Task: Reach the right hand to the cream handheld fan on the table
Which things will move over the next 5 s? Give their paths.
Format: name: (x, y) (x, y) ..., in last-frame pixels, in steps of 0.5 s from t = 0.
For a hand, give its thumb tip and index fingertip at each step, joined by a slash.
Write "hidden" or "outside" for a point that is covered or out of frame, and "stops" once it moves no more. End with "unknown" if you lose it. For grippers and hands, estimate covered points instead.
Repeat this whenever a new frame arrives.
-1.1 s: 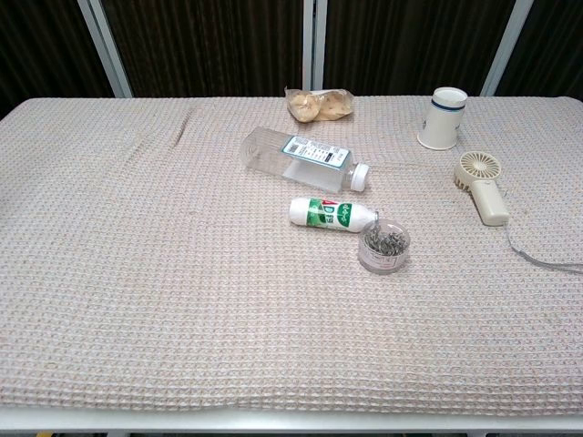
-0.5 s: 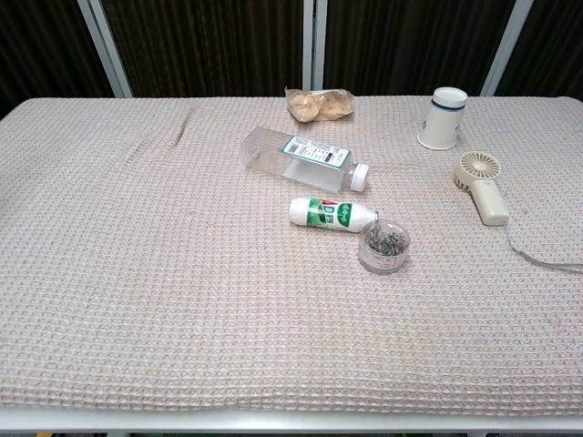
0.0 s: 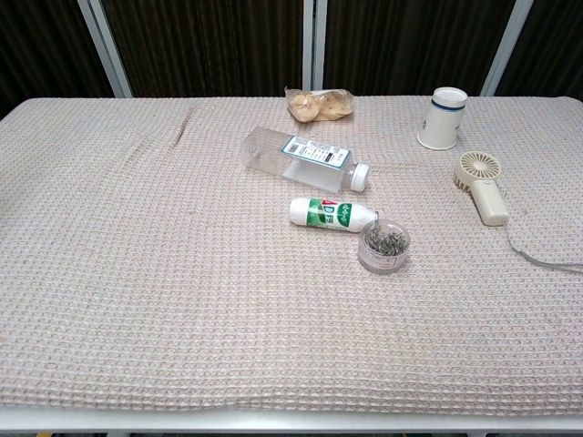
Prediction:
right robot hand: outside outside outside (576, 202)/(540, 160) (548, 228)/(496, 178) (538, 226)/(488, 180) (537, 226)/(487, 179) (537, 231)/(488, 181) (545, 214)/(496, 159) (557, 179)/(507, 121) outside

